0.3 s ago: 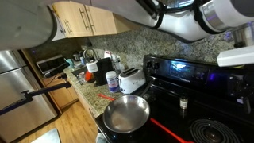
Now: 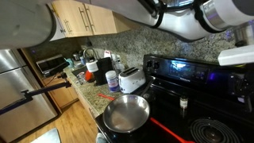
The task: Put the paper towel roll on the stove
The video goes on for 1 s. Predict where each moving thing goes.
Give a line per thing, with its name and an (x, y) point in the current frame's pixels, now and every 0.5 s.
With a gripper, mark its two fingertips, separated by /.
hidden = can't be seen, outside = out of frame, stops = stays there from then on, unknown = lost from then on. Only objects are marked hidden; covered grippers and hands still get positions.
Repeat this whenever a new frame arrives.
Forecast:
gripper: outside/(252, 112) outside/(250, 115) outside/(223, 124)

